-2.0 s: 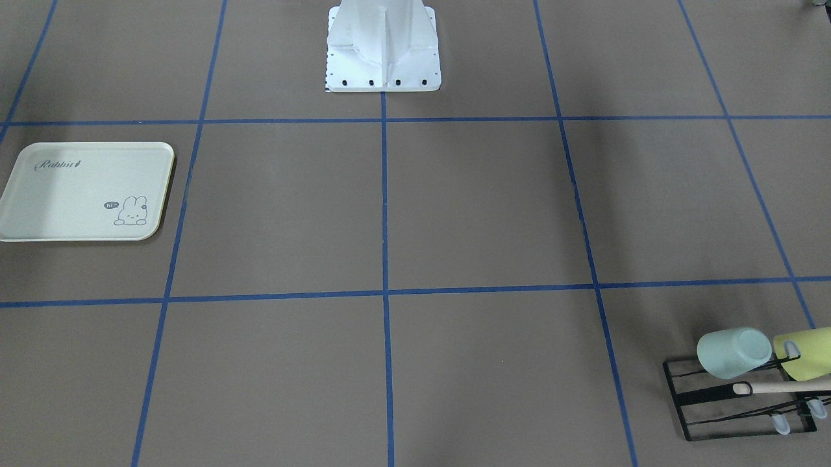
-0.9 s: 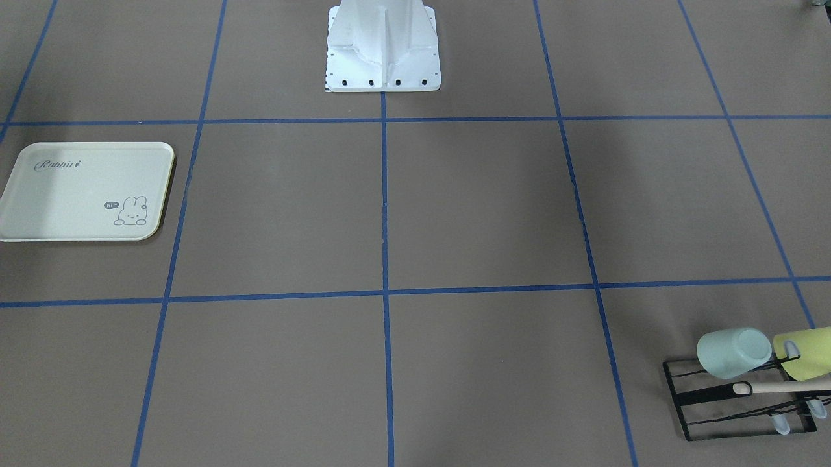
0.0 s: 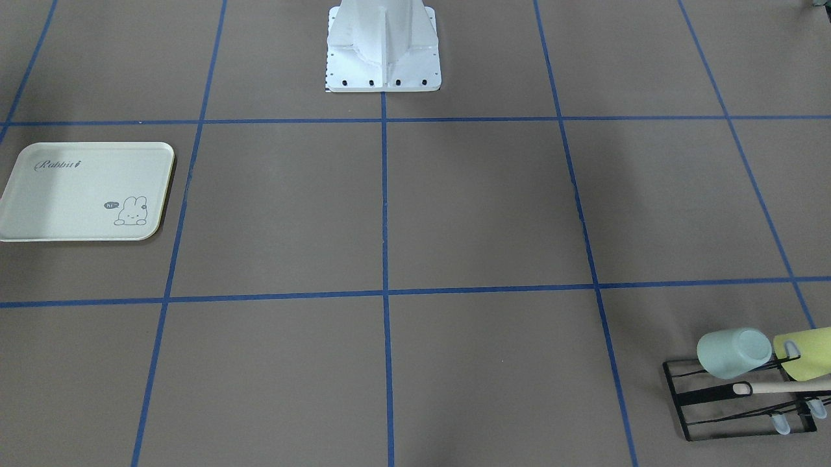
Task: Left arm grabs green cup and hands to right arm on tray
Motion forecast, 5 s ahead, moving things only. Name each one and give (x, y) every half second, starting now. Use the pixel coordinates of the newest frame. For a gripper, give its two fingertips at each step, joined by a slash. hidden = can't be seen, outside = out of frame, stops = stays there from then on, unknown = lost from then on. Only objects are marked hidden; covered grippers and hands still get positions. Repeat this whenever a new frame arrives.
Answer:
robot's left gripper: outside outside/(819, 209) (827, 235)/(776, 242) (794, 261)/(745, 267) (766, 281)/(718, 290) (754, 304)/(706, 313) (750, 315)/(700, 324) (759, 318)/(706, 326) (769, 331)/(716, 340) (774, 344)/(721, 354) (774, 351)/(721, 361)

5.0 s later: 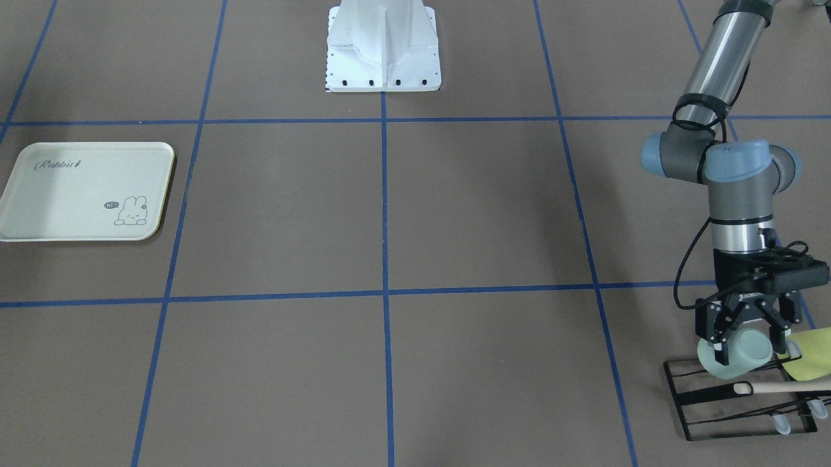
pale green cup: (734, 353) (740, 354) (747, 355) (756, 355) (766, 354) (782, 355) (801, 356) (819, 357) (724, 332) (608, 294) (484, 197)
robot's left gripper: (774, 351)/(721, 361) (770, 355)/(723, 364) (775, 361)/(737, 368) (798, 365)/(758, 371) (802, 364)/(761, 369) (830, 361)/(786, 366) outside outside (811, 356)/(794, 369) (597, 289)/(589, 294) (507, 217)/(504, 220)
robot's right gripper: outside outside outside outside outside outside outside outside outside (87, 248)/(56, 257) (199, 177)/(171, 198)

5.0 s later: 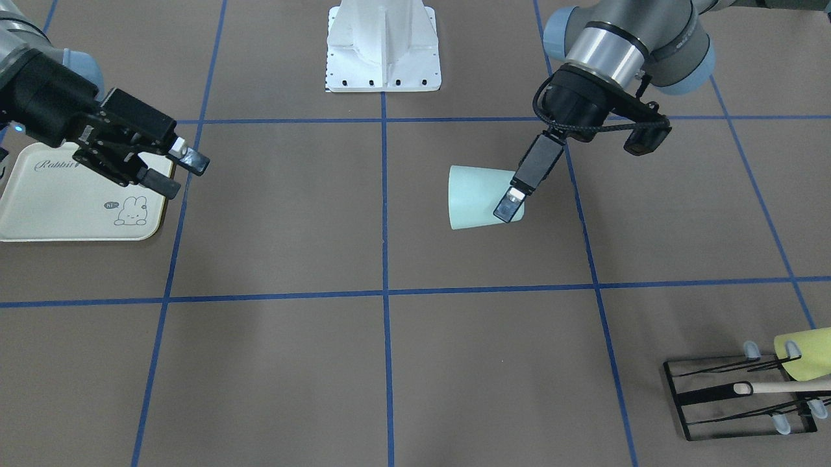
pale green cup: (484, 197) (463, 160) (442, 122) (429, 104) (418, 93) (399, 80) (384, 70) (380, 68) stops
robot's left gripper: (507, 217)/(504, 220) (470, 162)/(467, 168) (452, 134)/(454, 144) (444, 126)/(448, 140) (429, 111)/(433, 127) (405, 93)/(406, 109) (398, 88)/(399, 104) (392, 86)/(392, 103) stops
robot's right gripper: (199, 177)/(171, 198) (264, 100)/(235, 138) (318, 66)/(293, 116) (348, 56)/(326, 105) (351, 62)/(332, 107) (353, 63)/(333, 108) (356, 65)/(339, 105) (357, 67)/(340, 104) (356, 71)/(342, 104) stops

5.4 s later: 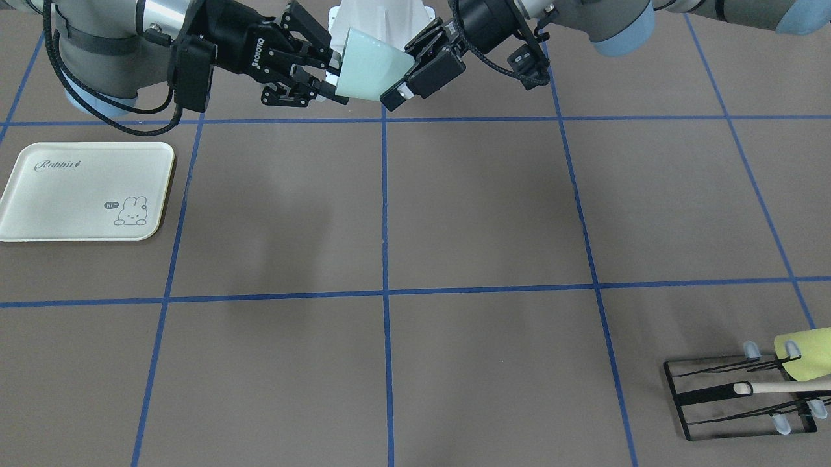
pale green cup: (374, 67) (375, 69) (376, 72) (374, 77) (367, 87) (286, 158) (204, 228) (141, 262) (102, 245) (64, 229) (65, 210)
robot's left gripper: (387, 86)/(387, 103) (387, 85)/(387, 103) (388, 85)/(388, 104) (396, 80)/(395, 103) (399, 84)/(398, 106) (407, 90)/(406, 111) (435, 110)/(425, 122) (475, 142)/(449, 142) (552, 180)/(512, 177) (641, 204)/(590, 208) (679, 212)/(624, 219)
robot's right gripper: (358, 78)/(349, 98) (357, 82)/(351, 97) (356, 87)/(354, 92) (355, 89)/(354, 91) (349, 98)/(348, 100) (295, 156)/(294, 158) (189, 238)/(187, 240) (109, 270)/(106, 271) (45, 267)/(43, 268) (25, 238)/(23, 239) (47, 206)/(45, 207)

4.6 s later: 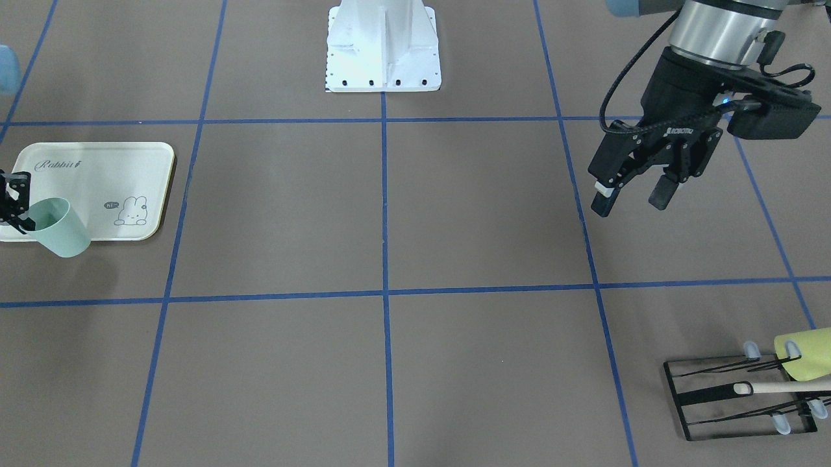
pale green cup: (58, 227) (66, 207) (73, 187) stops
robot's left gripper: (651, 206)/(598, 211) (680, 213)/(625, 219) (681, 213)/(626, 221) (682, 214)/(627, 222) (682, 214)/(627, 222) (695, 214)/(640, 222) (759, 216)/(698, 222) (822, 194)/(758, 194) outside/(821, 172) outside/(829, 175) outside
robot's right gripper: (27, 233)/(25, 234) (49, 203)/(47, 204) (53, 187)/(51, 188) (49, 187)/(46, 188) (56, 184)/(34, 192) (38, 176)/outside outside outside outside outside outside

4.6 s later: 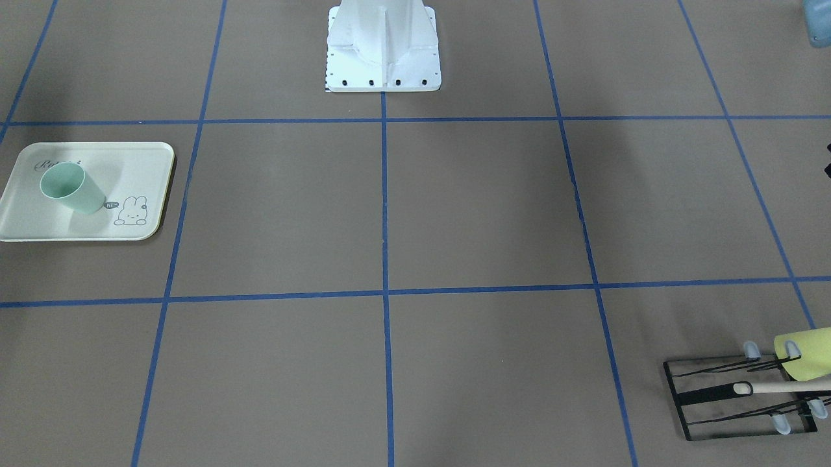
robot's left gripper: outside/(829, 175) outside outside outside outside stops

